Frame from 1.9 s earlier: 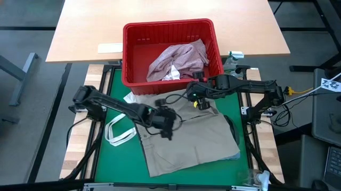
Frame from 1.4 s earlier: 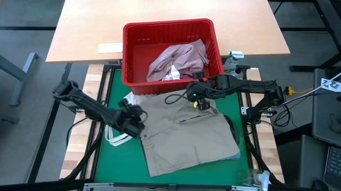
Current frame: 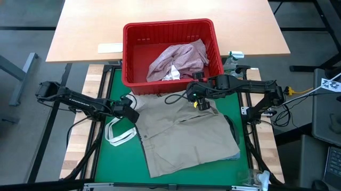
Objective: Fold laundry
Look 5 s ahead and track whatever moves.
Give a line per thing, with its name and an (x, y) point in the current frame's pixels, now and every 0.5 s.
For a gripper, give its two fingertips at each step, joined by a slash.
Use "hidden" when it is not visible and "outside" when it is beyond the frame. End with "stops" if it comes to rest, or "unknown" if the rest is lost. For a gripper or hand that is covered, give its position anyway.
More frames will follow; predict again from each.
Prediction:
beige shorts: (182, 132) (183, 133) (184, 133) (185, 134) (186, 137) (186, 139) (188, 142) (188, 143) (189, 144) stops
robot's left gripper: (133, 110)/(137, 113) (133, 114)/(137, 117) (142, 116)/(142, 117) (142, 123)/(142, 123) (145, 123)/(145, 123) (141, 134)/(141, 134) (150, 160)/(150, 160) (155, 175)/(154, 176) (154, 177)/(154, 178) (158, 170)/(157, 174) (155, 175)/(153, 180)
robot's right gripper: (194, 90)/(194, 90) (194, 90)/(194, 90) (196, 89)/(196, 88) (207, 91)/(207, 91) (205, 93)/(205, 92) (213, 108)/(213, 108) (223, 123)/(223, 123) (230, 141)/(230, 141) (236, 154)/(236, 154) (238, 156)/(238, 155) (241, 158)/(241, 151)

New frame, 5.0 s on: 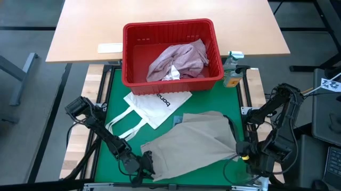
robot's left gripper: (155, 175)/(153, 180) (156, 174)/(154, 178) (156, 173)/(155, 178) (156, 173)/(155, 178) (156, 173)/(155, 177) (157, 172)/(155, 177) (157, 172)/(156, 176) (158, 169)/(157, 174) (154, 169)/(153, 173) (147, 170)/(146, 174) (146, 168)/(145, 172)
robot's right gripper: (241, 158)/(241, 151) (239, 157)/(242, 152) (234, 161)/(237, 156) (233, 165)/(235, 160) (229, 160)/(231, 157) (239, 149)/(239, 148) (240, 139)/(240, 138) (243, 144)/(243, 143) (248, 148)/(248, 143) (245, 149)/(246, 141) (223, 138)/(224, 130)

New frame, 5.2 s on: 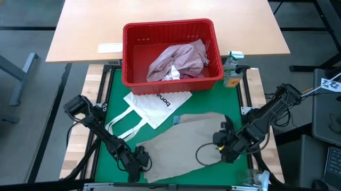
robot's left gripper: (146, 168)/(145, 172) (146, 167)/(146, 172) (145, 170)/(144, 174) (152, 159)/(153, 163) (153, 157)/(154, 161) (146, 145)/(148, 149) (146, 144)/(148, 149) (145, 140)/(149, 146) (141, 143)/(144, 149) (142, 147)/(146, 153) (146, 139)/(149, 145)
robot's right gripper: (216, 148)/(216, 140) (217, 160)/(216, 152) (218, 158)/(216, 150) (213, 155)/(212, 147) stops

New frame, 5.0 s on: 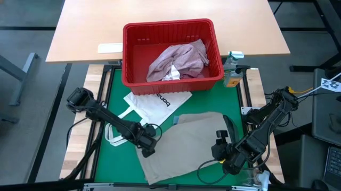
beige shorts: (184, 146) (184, 146) (184, 146) (168, 140) (166, 139) stops
robot's left gripper: (146, 139)/(149, 145) (148, 142)/(151, 148) (147, 144)/(149, 148) (132, 133)/(132, 133) (130, 128)/(131, 130) (129, 129)/(132, 133) (134, 135)/(136, 139) (146, 140)/(149, 144) (176, 142)/(177, 147) (182, 141)/(183, 145) (185, 145)/(186, 149)
robot's right gripper: (214, 156)/(212, 147) (214, 156)/(212, 147) (213, 156)/(212, 147) (211, 154)/(210, 146) (213, 157)/(212, 148) (214, 159)/(212, 151) (210, 157)/(208, 150) (209, 154)/(208, 152) (208, 153)/(208, 153) (208, 153)/(208, 152) (207, 151)/(207, 150)

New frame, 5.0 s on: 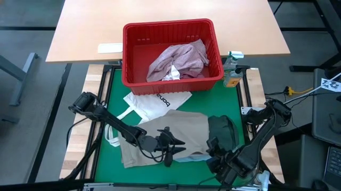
beige shorts: (166, 139) (165, 138) (162, 138) (158, 139) (154, 141) (151, 142) (151, 142) stops
robot's left gripper: (185, 145)/(186, 149) (174, 145)/(175, 149) (173, 144)/(174, 148) (152, 145)/(153, 150) (127, 157)/(129, 161) (126, 158)/(128, 161) (125, 158)/(127, 162) (125, 155)/(127, 159) stops
robot's right gripper: (207, 151)/(207, 150) (203, 148)/(203, 147) (187, 143)/(187, 143) (167, 146)/(166, 145) (147, 154)/(147, 153) (142, 161)/(142, 160) (142, 161)/(142, 160) (143, 162)/(141, 157) (150, 152)/(147, 145) (181, 160)/(176, 154) (187, 161)/(182, 157)

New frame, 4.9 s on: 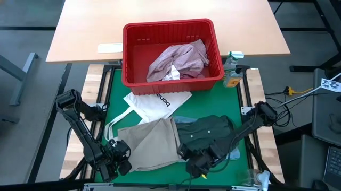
beige shorts: (150, 144) (150, 144) (149, 145) (148, 146) (147, 146) (141, 147) (139, 146) (138, 143) stops
robot's left gripper: (127, 154)/(129, 158) (127, 154)/(129, 157) (127, 154)/(129, 157) (127, 154)/(129, 157) (119, 159)/(122, 162) (113, 163)/(116, 166) (98, 171)/(102, 175) (104, 178)/(107, 181) (123, 174)/(126, 177) (126, 161)/(130, 163) (112, 159)/(116, 161)
robot's right gripper: (187, 161)/(182, 157) (185, 157)/(180, 154) (180, 158)/(175, 157) (176, 155)/(171, 155) (169, 158)/(168, 157) (146, 144)/(146, 144) (136, 125)/(135, 124) (137, 119)/(136, 118) (137, 117)/(135, 112) (137, 116)/(136, 110) (141, 134)/(139, 129)

